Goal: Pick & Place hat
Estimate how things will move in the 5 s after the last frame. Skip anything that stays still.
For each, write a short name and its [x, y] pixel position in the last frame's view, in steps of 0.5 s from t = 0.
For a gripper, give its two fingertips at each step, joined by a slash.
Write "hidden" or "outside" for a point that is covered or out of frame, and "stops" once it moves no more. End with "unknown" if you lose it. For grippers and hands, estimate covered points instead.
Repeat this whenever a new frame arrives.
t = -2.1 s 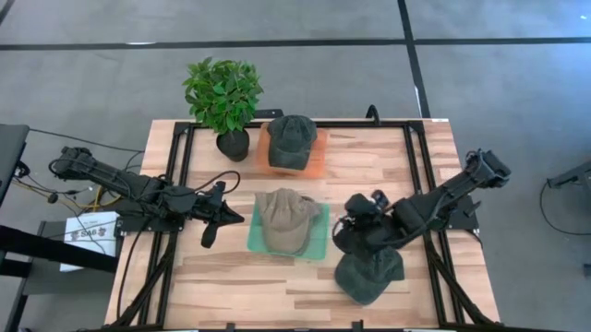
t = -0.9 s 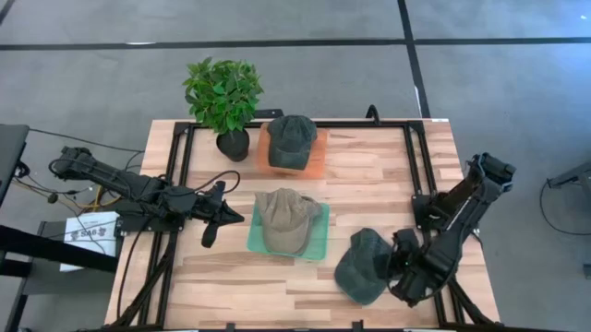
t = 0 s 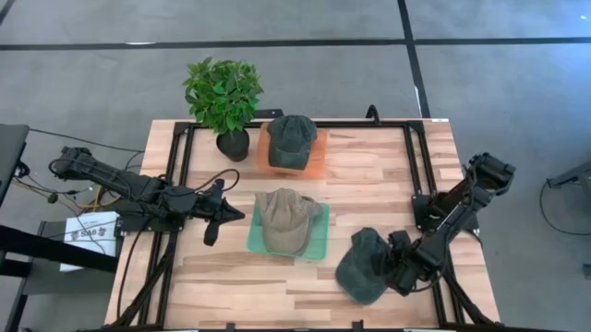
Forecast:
dark green cap: [369, 267] [372, 263] [376, 250] [368, 232] [352, 204] [345, 174] [351, 139] [318, 117] [288, 126] [288, 134] [288, 140]
robot's left gripper: [245, 217]/[245, 217] [245, 216]/[245, 216] [244, 216]/[244, 216] [244, 219]/[244, 219] [242, 219]/[242, 219] [242, 218]/[242, 218] [246, 194]/[246, 194] [246, 181]/[246, 181] stops
robot's right gripper: [384, 265]/[400, 263] [388, 261]/[388, 261] [402, 237]/[402, 237] [381, 223]/[381, 223] [364, 198]/[364, 198] [359, 167]/[359, 166] [357, 129]/[357, 129] [331, 102]/[331, 102] [300, 112]/[300, 112] [293, 131]/[293, 131] [306, 137]/[307, 137]

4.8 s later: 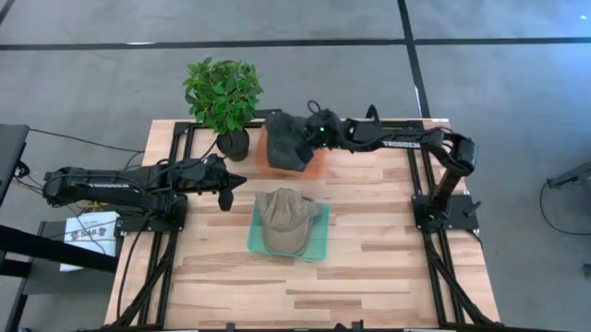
robot's left gripper: [247, 179]/[247, 179] [246, 177]/[246, 177] [246, 178]/[246, 178] [246, 177]/[246, 177] [246, 180]/[246, 180] [243, 194]/[243, 194] [234, 201]/[234, 201] [230, 199]/[230, 199] stops
robot's right gripper: [302, 135]/[302, 135] [308, 143]/[309, 142] [309, 134]/[315, 128] [312, 153]/[316, 149] [322, 153]/[323, 153] [329, 161]/[329, 161] [329, 180]/[329, 180] [336, 199]/[336, 199] [339, 207]/[339, 207] [363, 207]/[363, 207] [376, 201]/[376, 201]

